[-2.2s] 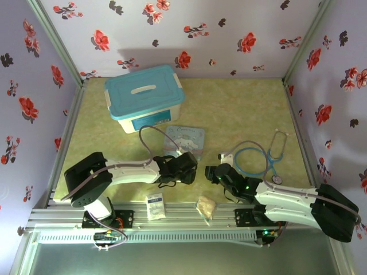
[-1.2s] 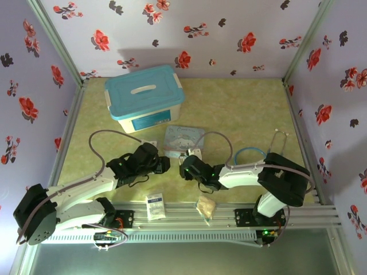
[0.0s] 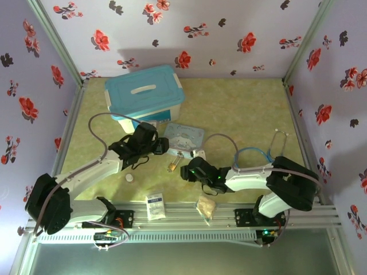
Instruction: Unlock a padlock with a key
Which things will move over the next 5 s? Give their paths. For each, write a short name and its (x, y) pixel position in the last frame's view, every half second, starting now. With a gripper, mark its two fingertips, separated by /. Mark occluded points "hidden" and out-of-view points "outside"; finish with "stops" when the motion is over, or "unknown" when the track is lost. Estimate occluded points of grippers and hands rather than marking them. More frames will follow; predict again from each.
light blue cartoon tin box: (183, 141) (183, 141) (185, 141) (187, 141) (189, 141) (193, 140) (193, 139) (193, 138) (194, 137) stops
brass padlock: (174, 164) hidden hidden (187, 164) (189, 164) (191, 164) (193, 163) (193, 161) (194, 159) (194, 156) (195, 152)
robot's left gripper: (155, 141)/(165, 140) (154, 149)/(160, 149) (153, 156)/(160, 155) (157, 151)/(163, 150) (165, 133)/(175, 133) (171, 131)/(177, 131) (171, 131)/(176, 131) (171, 131)/(175, 131) (171, 132)/(176, 131) (171, 132)/(176, 132) (176, 136)/(183, 136)
robot's right gripper: (182, 169)/(191, 167) (171, 168)/(182, 166) (176, 166)/(182, 166) (185, 169)/(187, 169) (190, 171)/(191, 171) (187, 168)/(188, 168) (193, 167)/(193, 168) (191, 164)/(191, 165) (192, 162)/(193, 162) (189, 157)/(189, 158) (192, 154)/(192, 154)

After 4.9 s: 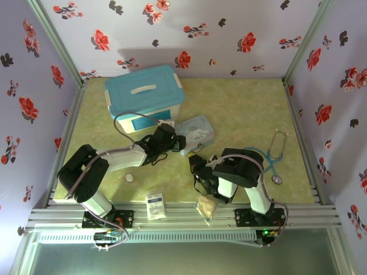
light blue cartoon tin box: (195, 135) (197, 132) (199, 133) (200, 132) (199, 130) (201, 127) (197, 128) (194, 129) stops
brass padlock: (194, 152) (198, 150) (203, 149) (207, 147) (206, 143) (207, 142) (208, 144) (209, 147) (216, 158) (216, 164) (217, 164)
robot's left gripper: (174, 137)/(183, 137) (178, 135)/(183, 135) (179, 135)/(183, 135) (179, 133)/(183, 132) (178, 134)/(188, 134) (182, 130)/(187, 130) (177, 129)/(182, 128) (170, 126)/(177, 125) (165, 128)/(174, 127) (161, 133)/(171, 132) (147, 112)/(162, 110)
robot's right gripper: (190, 155)/(190, 155) (197, 151)/(197, 151) (202, 148)/(202, 148) (206, 150)/(206, 151) (202, 146)/(202, 146) (206, 141)/(206, 141) (211, 147)/(212, 148) (205, 149)/(205, 150) (212, 161)/(213, 162) (214, 168)/(214, 168) (215, 161)/(222, 163)

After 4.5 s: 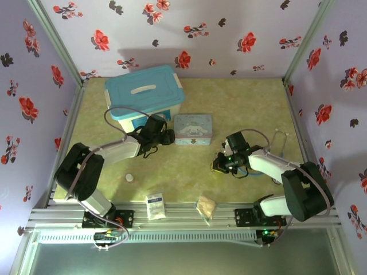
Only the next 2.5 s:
robot's left gripper: (161, 133)/(171, 132) (148, 112)/(162, 111) (105, 109)/(121, 101) (97, 129)/(112, 120) (90, 149)/(109, 138) (88, 146)/(107, 138)
robot's right gripper: (214, 168)/(214, 168) (215, 161)/(222, 163) (217, 148)/(230, 151) (243, 129)/(263, 137) (256, 132)/(277, 139) (251, 130)/(271, 134)

